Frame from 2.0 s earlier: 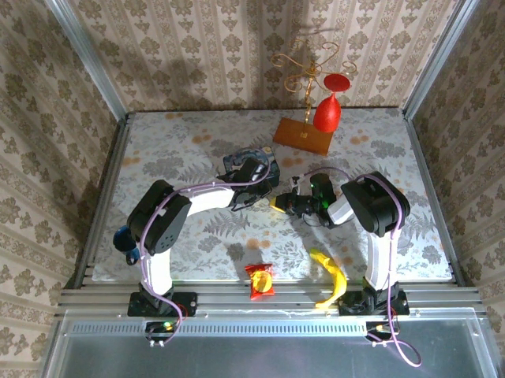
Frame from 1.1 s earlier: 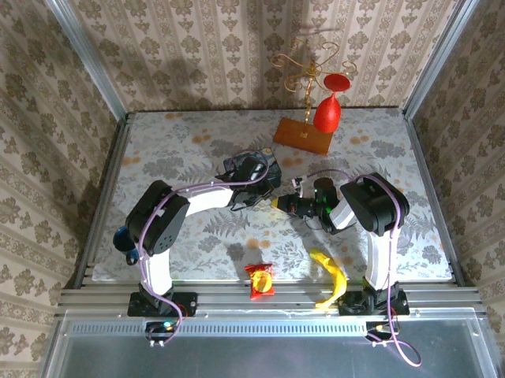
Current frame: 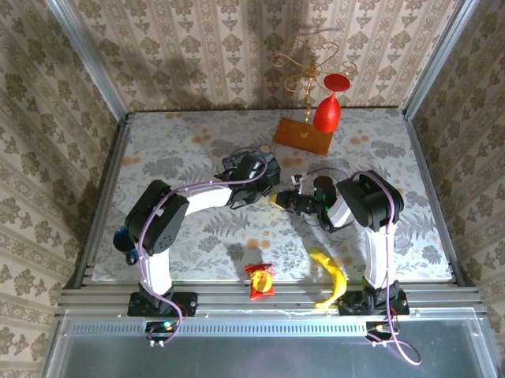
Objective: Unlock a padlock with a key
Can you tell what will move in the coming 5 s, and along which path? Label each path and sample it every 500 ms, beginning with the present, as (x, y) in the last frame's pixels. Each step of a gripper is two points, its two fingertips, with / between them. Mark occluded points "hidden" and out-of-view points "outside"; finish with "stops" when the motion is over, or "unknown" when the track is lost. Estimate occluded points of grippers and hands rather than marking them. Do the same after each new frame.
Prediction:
robot's right gripper: (270, 199)/(270, 199) (270, 199)/(270, 199) (269, 198)/(269, 198) (266, 196)/(266, 196) (263, 196)/(263, 196) (261, 194)/(261, 194) (268, 197)/(272, 201) (277, 192)/(282, 196) (277, 201)/(280, 203) (274, 206)/(277, 207) (271, 204)/(273, 205)

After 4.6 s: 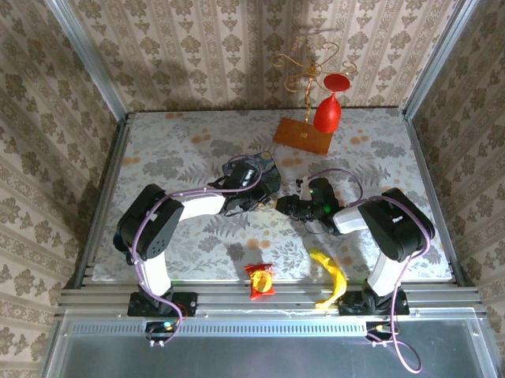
robot's right gripper: (273, 206)/(276, 207) (271, 204)/(273, 205) (271, 206)/(272, 206) (270, 205)/(270, 205) (271, 205)/(271, 205) (269, 203)/(269, 203) (268, 201)/(268, 201) (268, 201)/(268, 201) (269, 201)/(272, 202) (275, 201)/(278, 202) (273, 202)/(277, 202)

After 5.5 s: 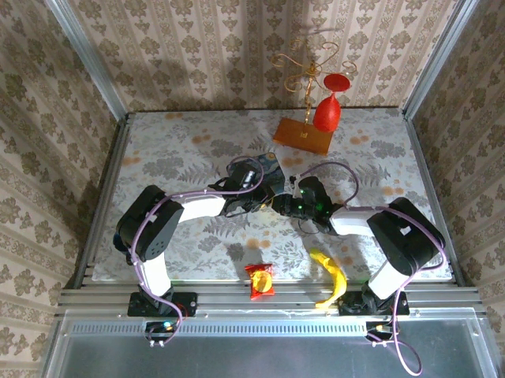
blue patterned box: (256, 177) (256, 177) (256, 177) (256, 177) (255, 177) (251, 175) (249, 172) stops
small black padlock: (268, 199) (268, 199) (268, 199) (268, 199) (267, 199) (264, 198) (264, 193) stops
robot's left gripper: (270, 198)/(274, 193) (269, 198)/(274, 194) (270, 197)/(275, 192) (270, 197)/(274, 192) (269, 196)/(274, 192) (265, 195)/(269, 190) (264, 192)/(268, 187) (269, 198)/(281, 182) (249, 183)/(269, 169) (218, 151)/(246, 145) (224, 147)/(252, 147)
robot's right gripper: (271, 202)/(274, 203) (271, 203)/(274, 204) (274, 207)/(276, 207) (272, 205)/(275, 206) (272, 203)/(273, 203) (269, 202)/(269, 202) (268, 199)/(268, 199) (270, 194)/(270, 194) (271, 191)/(271, 191) (270, 190)/(270, 190) (278, 202)/(278, 202)

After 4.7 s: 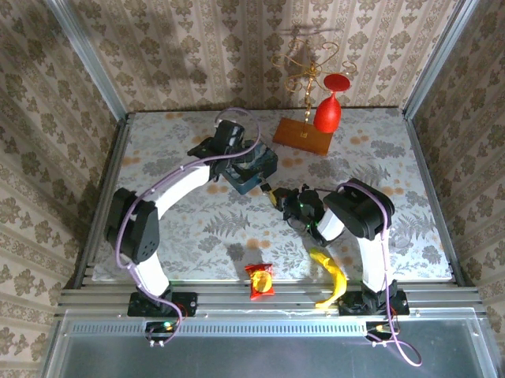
blue patterned box: (249, 166) (251, 171) (254, 176) (255, 180) (255, 179) (255, 179) (256, 178) (256, 177) (255, 176) stops
small black padlock: (265, 187) (267, 192) (270, 197) (271, 201) hidden hidden hidden hidden hidden hidden hidden
small key: (269, 194) (271, 199) (272, 204) (274, 208) hidden hidden hidden hidden hidden hidden hidden
robot's left gripper: (220, 146)/(248, 143) (227, 149)/(255, 149) (225, 164)/(252, 164) (214, 173)/(242, 171) (214, 182)/(241, 178) (214, 181)/(240, 177) (214, 180)/(240, 176) (214, 180)/(240, 175) (213, 180)/(239, 175) (213, 180)/(239, 175) (211, 179)/(235, 174)
robot's right gripper: (271, 192)/(271, 192) (278, 205)/(278, 205) (281, 204)/(282, 211) (280, 179)/(294, 186) (266, 201)/(284, 201) (263, 203)/(279, 201) (263, 204)/(279, 202) (265, 202)/(278, 200) (266, 198)/(273, 197) (269, 196)/(274, 195) (272, 193)/(274, 192)

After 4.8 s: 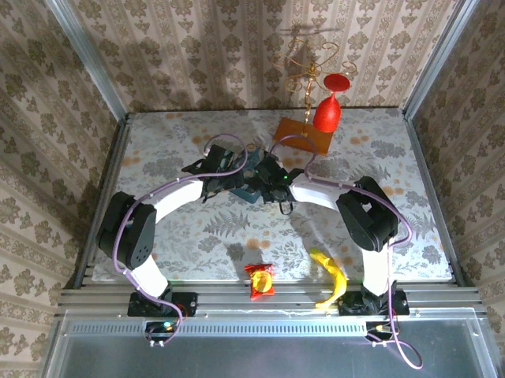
blue patterned box: (251, 173) (252, 177) (252, 178) (253, 178) (255, 181) (256, 183) (256, 183) (256, 182) (254, 181) stops
small black padlock: hidden hidden (272, 194) (273, 196) (273, 201) (272, 204) (271, 204) (270, 203) (269, 201) (268, 198) (267, 196)
robot's left gripper: (212, 179)/(237, 174) (206, 178)/(230, 172) (205, 179)/(229, 173) (202, 181)/(227, 174) (219, 157)/(248, 155) (218, 176)/(246, 178) (219, 180)/(244, 181) stops
robot's right gripper: (272, 192)/(273, 192) (273, 200)/(274, 199) (273, 199)/(274, 199) (270, 194)/(270, 194) (273, 203)/(274, 203) (270, 207)/(270, 208) (269, 206)/(270, 207) (271, 204)/(271, 204) (271, 202)/(272, 202) (269, 200)/(270, 200) (269, 197)/(270, 197)

